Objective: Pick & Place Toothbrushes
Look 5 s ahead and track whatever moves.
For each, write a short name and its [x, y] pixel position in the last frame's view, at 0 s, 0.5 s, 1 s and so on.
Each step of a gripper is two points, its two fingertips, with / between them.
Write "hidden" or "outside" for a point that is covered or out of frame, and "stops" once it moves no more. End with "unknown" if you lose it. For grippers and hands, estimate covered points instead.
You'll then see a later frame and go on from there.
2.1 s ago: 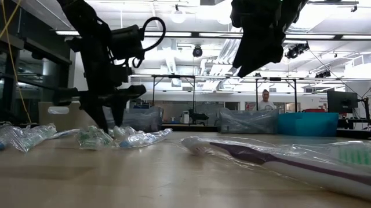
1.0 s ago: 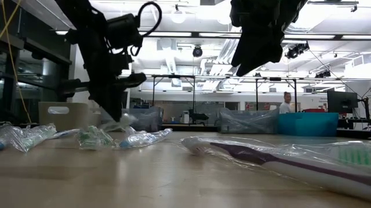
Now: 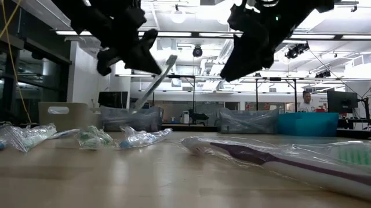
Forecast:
wrapped green toothbrush: [154, 85] [174, 53] [179, 45] [180, 43] [188, 44] [222, 54] [242, 66] [248, 83] [249, 90] [247, 95] [246, 111]
robot's left gripper: [159, 72]/[159, 72] [177, 40]/[177, 40] [181, 25]/[181, 25] [182, 25]/[182, 25] [180, 31]/[180, 32] [156, 28]/[153, 33] [149, 36]/[145, 41] [145, 43]/[141, 47] [142, 48]/[136, 52] [140, 50]/[135, 53] [139, 51]/[134, 54]
robot's right gripper: [222, 76]/[227, 80] [202, 58]/[208, 60] [180, 48]/[186, 53] [174, 50]/[177, 52] [178, 54]/[179, 54] [219, 63]/[220, 63] [244, 74]/[244, 74] [253, 88]/[253, 87] [258, 95]/[258, 94] [255, 98]/[255, 98] [258, 112]/[258, 112]

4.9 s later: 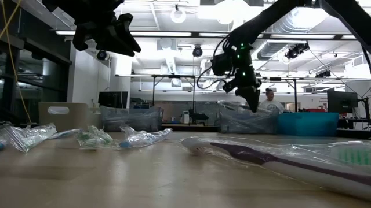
wrapped green toothbrush: [294, 151] [294, 151] [294, 151] [294, 151] [294, 151] [294, 151] [294, 151] [294, 151] [294, 149] [294, 139] [293, 129]
robot's left gripper: [139, 51]/[134, 54] [139, 52]/[133, 55] [137, 54]/[131, 58] [136, 55]/[130, 58] [132, 60]/[126, 64] [124, 76]/[117, 80] [122, 76]/[113, 80] stops
robot's right gripper: [257, 110]/[257, 110] [255, 114]/[256, 113] [253, 103]/[256, 101] [241, 81]/[244, 83] [248, 67]/[252, 71] [218, 8]/[225, 24] [230, 58]/[241, 70] [237, 83]/[248, 91] [241, 127]/[253, 129] [243, 151]/[252, 148] [275, 154]/[276, 154]

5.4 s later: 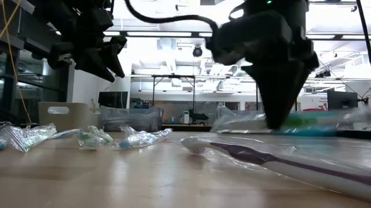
wrapped green toothbrush: [292, 121] [282, 75] [251, 86] [249, 106] [248, 109] [248, 112] [248, 116] [248, 116] [248, 116] [248, 116] hidden
robot's left gripper: [123, 76]/[114, 79] [126, 73]/[117, 77] [127, 72]/[118, 76] [127, 72]/[119, 76] [127, 72]/[119, 75] [127, 72]/[119, 75] [127, 72]/[119, 75] [129, 70]/[121, 74] stops
robot's right gripper: [280, 128]/[281, 128] [272, 79]/[272, 79] [245, 88]/[246, 88] [247, 103]/[247, 103] [241, 114]/[241, 114] [241, 114]/[241, 113] [239, 90]/[243, 87] [240, 65]/[247, 71] [227, 10]/[235, 34] [206, 28]/[216, 64] [207, 106]/[217, 116]

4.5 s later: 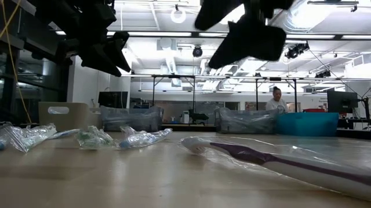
wrapped purple and white toothbrush: [282, 164] [282, 164] [281, 161] [259, 136] [225, 102] [203, 75] [188, 55] [174, 36] [170, 34] [168, 30] [164, 39]
robot's left gripper: [129, 70]/[121, 74] [129, 70]/[121, 74] [129, 70]/[121, 73] [133, 68]/[125, 72] [135, 70]/[129, 74] [139, 74]/[135, 78] [157, 57]/[155, 60] [169, 50]/[168, 51] [172, 44]/[171, 44] [174, 42]/[173, 41] [173, 49]/[173, 49]
robot's right gripper: [206, 28]/[216, 64] [207, 106]/[217, 116] [221, 156]/[226, 149] [237, 155]/[237, 155] [206, 91]/[206, 91] [195, 84]/[196, 84] [177, 54]/[177, 55] [167, 23]/[168, 23] [165, 21]/[165, 21] [162, 16]/[162, 17] [161, 21]/[161, 22]

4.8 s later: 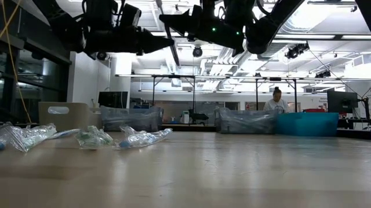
wrapped purple and white toothbrush: [168, 30] [159, 52] [150, 75] [141, 95] [134, 107] [131, 114] stops
robot's left gripper: [173, 42]/[173, 42] [166, 67]/[166, 67] [144, 86]/[144, 86] [129, 102]/[129, 103] [125, 111]/[125, 112] [123, 109]/[122, 114] [149, 103]/[149, 105] [153, 103]/[153, 103] [153, 112]/[153, 112] [150, 98]/[150, 98] [143, 90]/[143, 90]
robot's right gripper: [162, 17]/[162, 17] [171, 28]/[173, 33] [204, 50]/[210, 52] [217, 68]/[223, 68] [219, 69]/[225, 69] [220, 69]/[225, 69] [220, 69]/[226, 69] [220, 70]/[226, 70] [220, 70]/[226, 70] [220, 70]/[226, 70] [216, 68]/[218, 69]

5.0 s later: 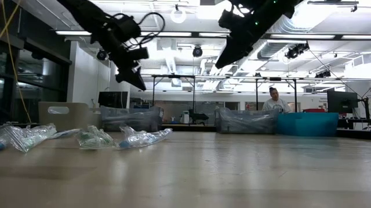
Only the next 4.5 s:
robot's left gripper: [143, 90]/[143, 90] [143, 88]/[143, 88] [146, 87]/[146, 87] [148, 86]/[148, 86] [150, 88]/[150, 88] [150, 88]/[150, 88] [152, 86]/[152, 86] [142, 93]/[140, 94] [150, 115]/[138, 120] [147, 129]/[134, 133]
robot's right gripper: [216, 68]/[218, 69] [226, 74]/[226, 76] [246, 63]/[244, 70] [274, 66]/[268, 75] [290, 64]/[283, 72] [293, 55]/[286, 64] stops

